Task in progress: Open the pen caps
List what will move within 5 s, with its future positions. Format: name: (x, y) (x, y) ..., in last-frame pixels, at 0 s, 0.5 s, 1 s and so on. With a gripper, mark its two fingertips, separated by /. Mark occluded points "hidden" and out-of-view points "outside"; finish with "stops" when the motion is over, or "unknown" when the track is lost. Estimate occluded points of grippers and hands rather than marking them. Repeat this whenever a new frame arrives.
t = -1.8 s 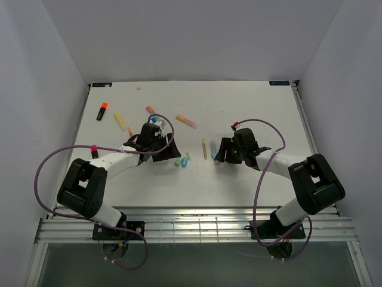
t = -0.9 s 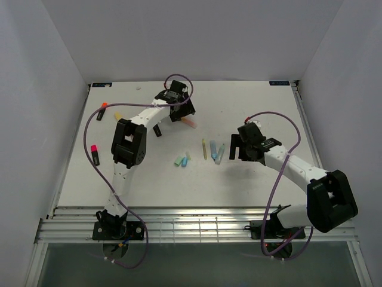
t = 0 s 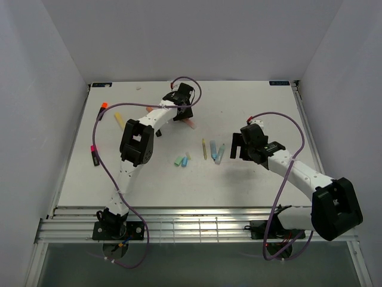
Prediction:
translucent orange highlighter: (189, 123) (183, 124) (187, 133) (190, 142) (189, 145) (190, 147) (191, 148) (193, 153) (203, 156) (222, 150) (233, 155)
robot's left gripper: (179, 120)/(188, 118) (180, 121)/(184, 120) (183, 137)/(187, 136) (189, 138)/(192, 137) (189, 141)/(192, 140) (185, 142)/(193, 139) (189, 141)/(193, 139) (191, 140)/(196, 138) (174, 126)/(178, 125) (173, 146)/(177, 145) (171, 164)/(175, 163)
robot's right gripper: (234, 153)/(253, 155) (233, 154)/(252, 155) (204, 149)/(218, 149) (185, 154)/(194, 153) (187, 153)/(188, 153) (188, 156)/(189, 156) (188, 157)/(190, 157) (191, 157)/(194, 157) (196, 175)/(198, 175) (220, 158)/(223, 158) (233, 162)/(235, 162)

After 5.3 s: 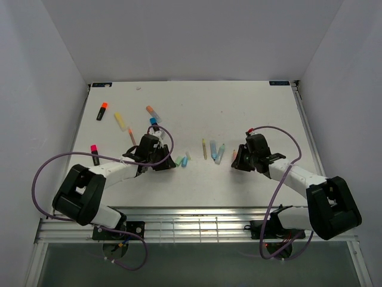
translucent grey highlighter: (155, 115) (155, 115) (155, 115) (155, 115) (155, 115) (155, 115) (153, 115) (158, 114) (171, 115) (186, 137) (187, 141)
salmon cap: (149, 109) (149, 109) (149, 109) hidden hidden hidden hidden (158, 106) (171, 107) (187, 125) (189, 129)
square blue cap: (153, 121) (153, 121) (153, 121) (153, 121) (153, 121) (153, 121) (147, 125) (144, 127) stops
robot's left gripper: (171, 166)/(175, 166) (171, 165)/(179, 164) (167, 157)/(178, 155) (148, 116)/(159, 111) (148, 112)/(157, 108) (147, 109)/(156, 105) (149, 108)/(154, 107) (155, 106)/(157, 105) (168, 106)/(171, 104) (189, 127)/(192, 126) (186, 128)/(189, 127)
robot's right gripper: (232, 165)/(235, 166) (229, 164)/(232, 164) (221, 158)/(232, 161) (222, 150)/(238, 152) (223, 154)/(238, 155) (223, 157)/(238, 158) (224, 155)/(238, 156) (224, 155)/(239, 156) (214, 151)/(228, 151) (186, 154)/(198, 152) (182, 153)/(192, 150)

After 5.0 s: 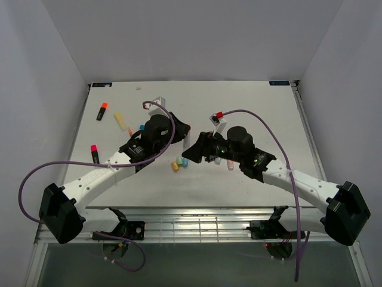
translucent grey highlighter: (187, 141) (187, 143) (188, 145) (187, 144) (187, 144) (189, 145) (195, 147) (218, 147) (240, 150) (241, 157) (238, 160)
salmon cap: (189, 129) hidden (187, 130) (185, 128) hidden hidden hidden hidden (164, 161) (166, 169) (170, 170)
robot's left gripper: (186, 128)/(189, 127) (187, 131)/(190, 130) (184, 132)/(189, 130) (185, 135)/(193, 133) (183, 132)/(194, 129) (186, 130)/(191, 129) (190, 129)/(195, 127) (168, 111)/(173, 109) (165, 157)/(169, 156) (166, 168)/(170, 167) (167, 167)/(173, 165)
robot's right gripper: (182, 153)/(192, 151) (181, 151)/(188, 150) (184, 150)/(185, 150) (183, 148)/(185, 148) (183, 149)/(185, 149) (185, 151)/(186, 151) (190, 151)/(192, 151) (209, 163)/(212, 163) (237, 157)/(239, 157) (239, 164)/(242, 164) (237, 166)/(240, 166)

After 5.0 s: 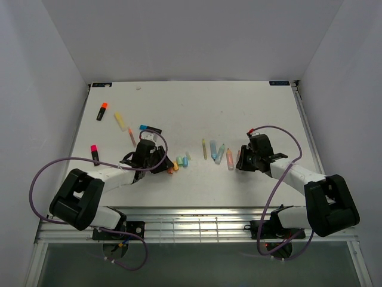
black and blue highlighter: (152, 130) (152, 130) (152, 130) (152, 130) (152, 131) (154, 132) (176, 142) (183, 156) (184, 155) (209, 151) (238, 155)
square blue cap: (143, 127) (143, 127) hidden (143, 127) (148, 124) (151, 124) (174, 131) (181, 145) (180, 145) hidden hidden
robot's left gripper: (167, 167)/(173, 165) (161, 166)/(171, 163) (145, 134)/(157, 128) (141, 129)/(152, 123) (144, 126)/(152, 121) (149, 124)/(152, 122) (169, 128)/(173, 127) (179, 144)/(183, 142) (178, 144)/(181, 142) (174, 133)/(177, 131) (164, 170)/(167, 169)
robot's right gripper: (237, 166)/(240, 166) (233, 165)/(241, 166) (231, 155)/(245, 156) (234, 153)/(248, 153) (234, 153)/(249, 153) (234, 154)/(249, 154) (201, 158)/(214, 155) (178, 160)/(189, 155) (182, 159)/(183, 158) (200, 162)/(201, 161) (241, 155)/(243, 156)

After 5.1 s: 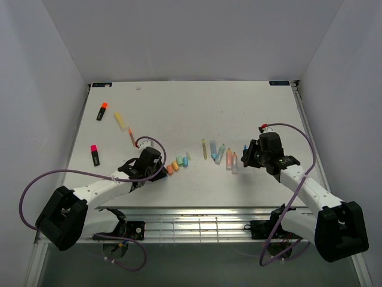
black and blue highlighter: (245, 156) (244, 159) (243, 163) (241, 166) stops
thin orange pen: (132, 137) (132, 137) (132, 137) (132, 137) (132, 137) (132, 137) (134, 136) (147, 134) (172, 133) (190, 144) (195, 148)
slim orange cap: (130, 130) (130, 130) (130, 130) (130, 130) hidden hidden hidden hidden (173, 124) (189, 134) (194, 139)
robot's left gripper: (163, 173)/(166, 172) (164, 173)/(168, 172) (163, 172)/(170, 170) (158, 168)/(170, 163) (135, 129)/(146, 123) (130, 138)/(140, 134) (128, 140)/(138, 136) (137, 136)/(137, 136) (169, 132)/(169, 132) (193, 147)/(193, 147) (196, 148)/(196, 148)
robot's right gripper: (242, 159)/(244, 159) (241, 162)/(243, 162) (240, 165)/(243, 166) (238, 163)/(244, 165) (240, 157)/(249, 158) (239, 159)/(247, 160) (239, 158)/(247, 159) (239, 157)/(247, 158) (221, 156)/(229, 156) (194, 160)/(200, 159) (192, 156)/(198, 156)

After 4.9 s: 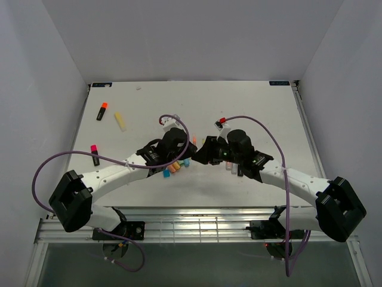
thin orange pen: (195, 148) (197, 149) (199, 152) (200, 154) (200, 156) (201, 159) (208, 163) (217, 157) (226, 149) (218, 151) (214, 151)
slim orange cap: (194, 139) (195, 139) hidden hidden hidden hidden hidden hidden (195, 154) (192, 155) (192, 155)
robot's left gripper: (196, 148)/(196, 148) (198, 149)/(198, 149) (188, 151)/(202, 146) (187, 145)/(199, 141) (197, 145)/(202, 143) (201, 140)/(201, 140) (191, 131)/(191, 131) (196, 152)/(196, 152) (196, 152)/(196, 152) (191, 153)/(194, 153) (187, 152)/(194, 152)
robot's right gripper: (192, 157)/(198, 156) (194, 156)/(197, 156) (197, 157)/(198, 157) (200, 162)/(201, 162) (199, 164)/(200, 164) (200, 164)/(201, 164) (208, 172)/(209, 171) (221, 160)/(222, 160) (224, 157)/(225, 157) (217, 158)/(218, 158) (213, 158)/(214, 158)

